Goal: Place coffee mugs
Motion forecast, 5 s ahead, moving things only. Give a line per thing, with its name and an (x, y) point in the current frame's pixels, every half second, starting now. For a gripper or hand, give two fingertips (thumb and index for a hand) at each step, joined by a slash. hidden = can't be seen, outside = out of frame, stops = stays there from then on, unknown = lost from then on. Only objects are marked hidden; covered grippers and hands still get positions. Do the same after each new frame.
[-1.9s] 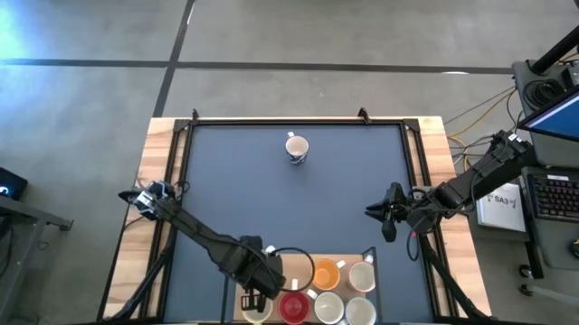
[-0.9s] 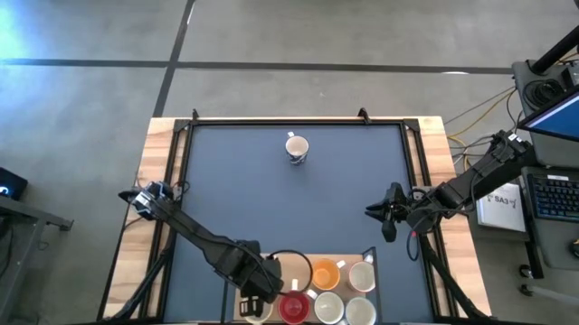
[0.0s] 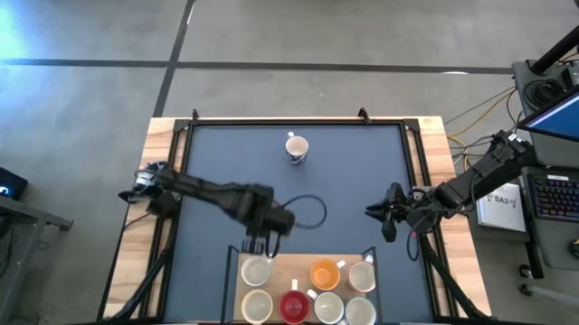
blue and white patterned mug: (297, 149) (297, 149) (297, 149) hidden hidden hidden hidden hidden (286, 241) (287, 249) (288, 258)
robot's left gripper: (265, 223)/(264, 228) (289, 170)/(289, 175) (298, 156)/(299, 163) (299, 152)/(301, 159) (297, 154)/(297, 155) (295, 163)/(295, 163) (293, 186)/(293, 186) (291, 228)/(291, 229) (291, 253)/(291, 254) (291, 270)/(291, 270) (292, 277)/(292, 277)

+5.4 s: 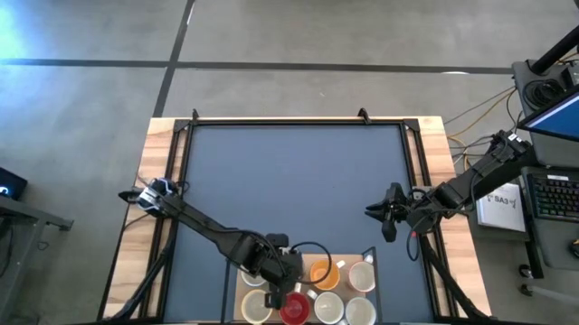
robot's left gripper: (291, 278)/(291, 278) (291, 278)/(291, 280) (292, 279)/(292, 281) (292, 279)/(292, 285) (292, 278)/(292, 284) (287, 271)/(287, 276) (267, 234)/(267, 240) (241, 198)/(242, 203) (234, 172)/(235, 177) stops

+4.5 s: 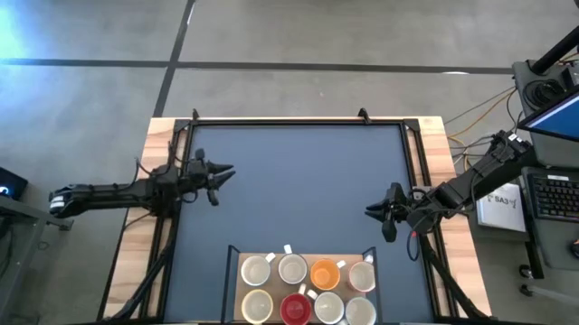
robot's right gripper: (365, 212)/(366, 210) (365, 212)/(366, 210) (365, 212)/(366, 210) (365, 212)/(366, 210) (365, 212)/(366, 210) (365, 212)/(366, 210) (365, 212)/(366, 210) (365, 212)/(366, 210) (362, 203)/(363, 199) (372, 197)/(372, 194) (380, 190)/(380, 186)

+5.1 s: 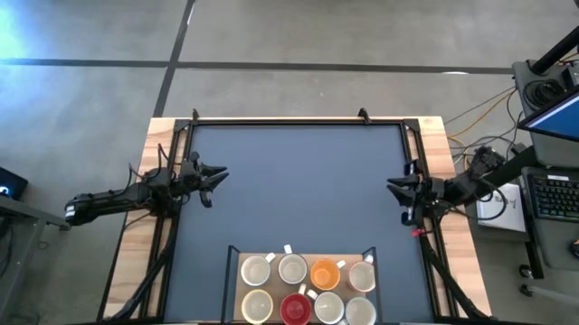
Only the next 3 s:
human hand: outside outside outside (48, 216)/(53, 225) (80, 136)/(85, 142) (78, 68)/(85, 76) outside

